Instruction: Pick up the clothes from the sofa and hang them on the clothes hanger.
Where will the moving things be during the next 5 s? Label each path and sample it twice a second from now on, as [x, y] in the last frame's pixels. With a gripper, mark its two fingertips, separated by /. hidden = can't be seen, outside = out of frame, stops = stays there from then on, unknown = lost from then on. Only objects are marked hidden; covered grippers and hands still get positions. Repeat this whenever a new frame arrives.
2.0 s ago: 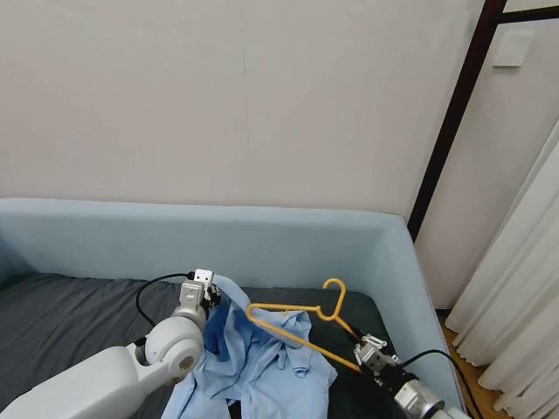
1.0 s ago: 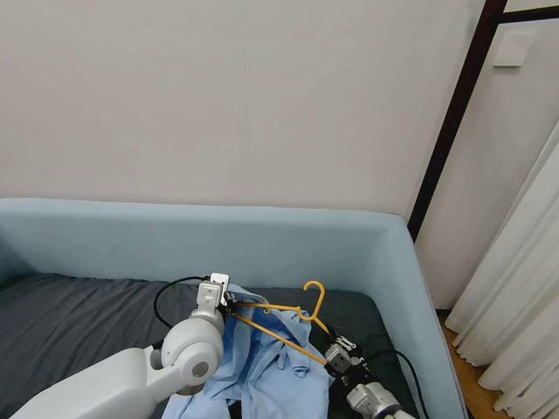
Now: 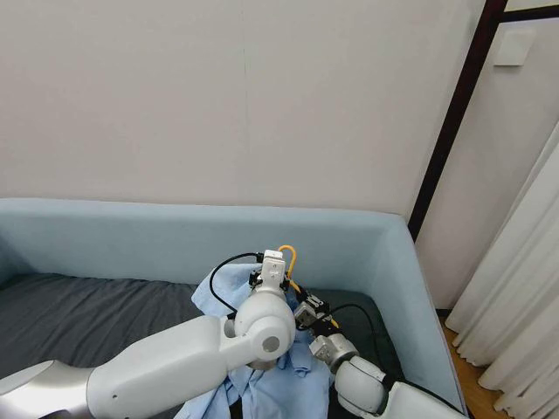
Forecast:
light blue shirt: [256, 349] [249, 345] [260, 340] [257, 337] [253, 336] [253, 335] [255, 334] [254, 336] [255, 336] [258, 333] [253, 325]
orange plastic hanger: [276, 288] [266, 285] [283, 272] [279, 265] [273, 262] [274, 259] [277, 258] [275, 260] [276, 260] [278, 255] [273, 241]
robot's left gripper: [270, 269]/[271, 269] [258, 284]/[267, 286] [222, 286]/[251, 294] [211, 228]/[240, 253] [204, 232]/[217, 261] [228, 239]/[232, 268] [248, 251]/[248, 269] [248, 263]/[248, 267] [247, 268]/[247, 270] [245, 264]/[246, 266] [245, 247]/[245, 248]
robot's right gripper: [299, 289]/[298, 290] [288, 285]/[287, 286] [309, 270]/[308, 271] [308, 265]/[307, 266] [292, 258]/[291, 260] [293, 256]/[292, 257] [297, 253]/[296, 255] [295, 254]/[295, 256] [294, 257]/[293, 258] [319, 237]/[306, 251] [352, 319]/[320, 324]

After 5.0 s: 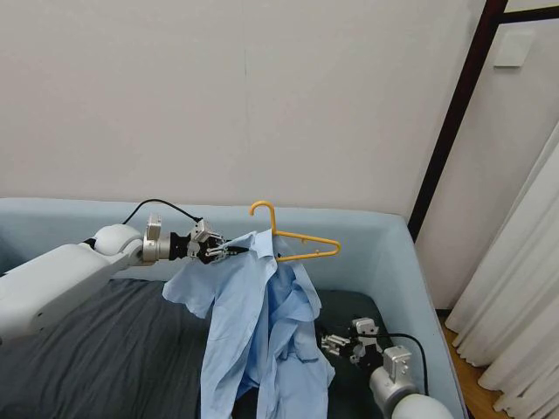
light blue shirt: [253, 325] [253, 323] [258, 321] [259, 320] [260, 321] [261, 322] [262, 321] [262, 324] [264, 323] [270, 312] [291, 295]
orange plastic hanger: [273, 241] [280, 237] [287, 235] [289, 234] [288, 235] [285, 238] [279, 243] [268, 254] [261, 258] [273, 250] [295, 223]
robot's left gripper: [245, 247]/[245, 248] [248, 244]/[249, 246] [256, 242]/[256, 244] [256, 240]/[257, 242] [258, 242]/[258, 244] [252, 245]/[252, 247] [246, 248]/[247, 250] [239, 259]/[239, 262] [233, 261]/[233, 263] [245, 254]/[245, 256] [264, 228]/[265, 230]
robot's right gripper: [352, 319]/[320, 324] [316, 339]/[291, 328] [318, 328]/[297, 312] [309, 317]/[297, 307] [305, 310]/[304, 309] [319, 307]/[319, 307] [338, 291]/[338, 291] [347, 279]/[347, 279] [345, 246]/[345, 246] [327, 236]/[327, 236] [300, 267]/[300, 267]

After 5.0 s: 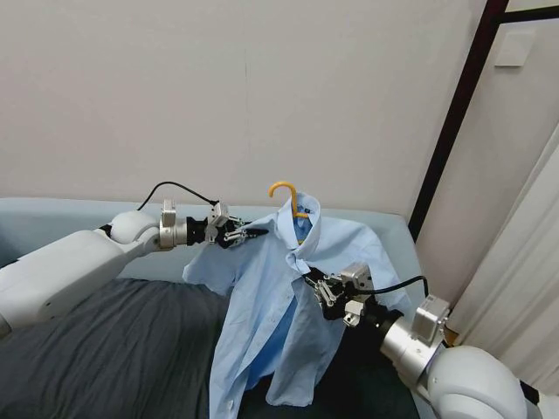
light blue shirt: [291, 295] [291, 285] [292, 274] [290, 267] [275, 270] [302, 278] [312, 281] [317, 282] [325, 283] [334, 280] [321, 276]
orange plastic hanger: [295, 223] [295, 212] [295, 201] [291, 193] [277, 197] [311, 211] [325, 216] [329, 218] [339, 218] [347, 213] [332, 204]
robot's left gripper: [264, 228]/[265, 230] [264, 210]/[264, 212] [260, 202]/[260, 204] [256, 199]/[257, 201] [238, 204]/[238, 206] [278, 221]/[278, 223] [292, 224]/[292, 227] [292, 220]/[292, 222] [306, 222]/[306, 224] [314, 227]/[315, 229] [297, 207]/[298, 209]
robot's right gripper: [300, 267]/[300, 267] [299, 280]/[298, 280] [295, 295]/[295, 296] [302, 301]/[298, 306] [353, 258]/[327, 276] [379, 214]/[343, 232] [371, 222]/[355, 227] [367, 226]/[367, 226] [366, 232]/[365, 232] [362, 242]/[362, 242] [369, 221]/[347, 236]

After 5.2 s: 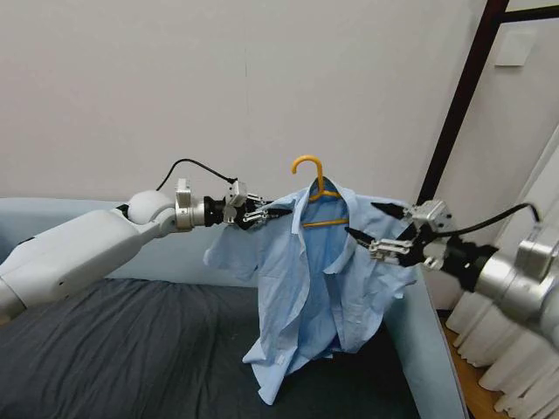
light blue shirt: [313, 274] [319, 276] [324, 284] [333, 291] [340, 294] [348, 283] [356, 258] [385, 254] [391, 257] [388, 259] [386, 261]
orange plastic hanger: [323, 201] [318, 204] [322, 214] [326, 221] [327, 224] [336, 208] [358, 170] [380, 151] [385, 151] [380, 152] [376, 156]
robot's left gripper: [285, 208]/[286, 211] [282, 209]/[282, 211] [286, 221]/[286, 224] [290, 223]/[290, 226] [287, 222]/[288, 225] [274, 190]/[279, 211] [241, 173]/[259, 210] [267, 158]/[304, 178] [316, 160]/[357, 176] [337, 163]/[360, 171] [340, 169]/[341, 169]
robot's right gripper: [380, 201]/[356, 225] [417, 187]/[395, 225] [396, 192]/[374, 225] [385, 230]/[376, 244] [377, 240]/[375, 243] [376, 240]/[375, 243] [404, 189]/[402, 191] [423, 168]/[420, 168] [425, 176]/[422, 177] [420, 179]/[417, 180] [416, 182]/[413, 183]

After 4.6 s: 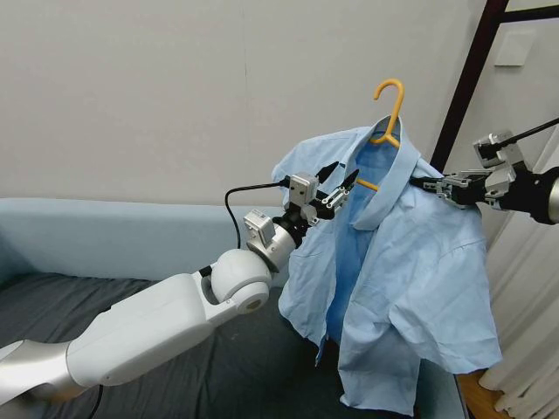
light blue shirt: [387, 259] [385, 262] [390, 260] [390, 262] [388, 244] [392, 237] [388, 241] [387, 242] [386, 242] [386, 243] [389, 246]
orange plastic hanger: [379, 153] [376, 156] [376, 149] [376, 155] [383, 139] [381, 133] [377, 131] [376, 133] [376, 135] [376, 138] [381, 142]
robot's left gripper: [337, 165]/[356, 172] [338, 170]/[338, 170] [320, 181]/[320, 181] [311, 201]/[313, 202] [247, 173]/[267, 184] [267, 223]/[299, 244] [326, 227]/[353, 236] [344, 213]/[362, 217] [356, 204]/[367, 209] [353, 200]/[353, 200] [341, 176]/[341, 176]
robot's right gripper: [420, 178]/[417, 179] [417, 181]/[414, 182] [423, 171]/[420, 172] [424, 168]/[421, 169] [420, 169]/[418, 170] [420, 159]/[418, 159] [416, 160]/[413, 160] [416, 162]/[413, 163] [416, 162]/[413, 163] [418, 167]/[415, 167] [418, 174]/[415, 175]

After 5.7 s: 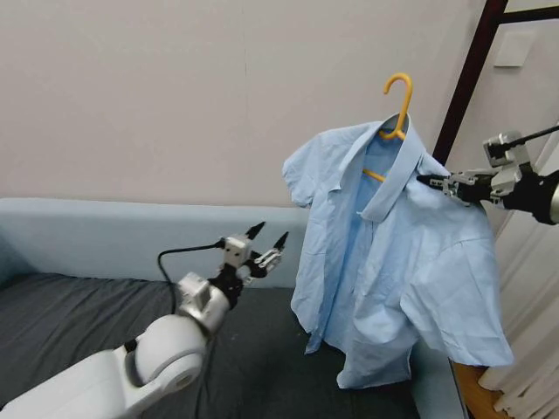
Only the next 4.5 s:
light blue shirt: [394, 251] [395, 264] [378, 256] [411, 216] [447, 201] [484, 186] [487, 175] [472, 171] [459, 172] [454, 174]
orange plastic hanger: [388, 148] [403, 171] [395, 167] [432, 114] [476, 85] [520, 55] [525, 43] [514, 45] [505, 47] [503, 52]
robot's left gripper: [258, 226]/[282, 235] [178, 281]/[215, 282] [143, 299]/[182, 296] [140, 301]/[182, 299] [149, 312]/[190, 311] [150, 312]/[191, 311] [144, 314]/[184, 311] [140, 313]/[180, 311] [132, 315]/[173, 312] [128, 313]/[169, 310]
robot's right gripper: [426, 178]/[423, 179] [432, 199]/[430, 199] [416, 192]/[414, 193] [459, 137]/[456, 137] [519, 75]/[515, 75] outside [545, 64]/[541, 64] [529, 68]/[525, 68] [510, 61]/[507, 62] [509, 75]/[505, 75]

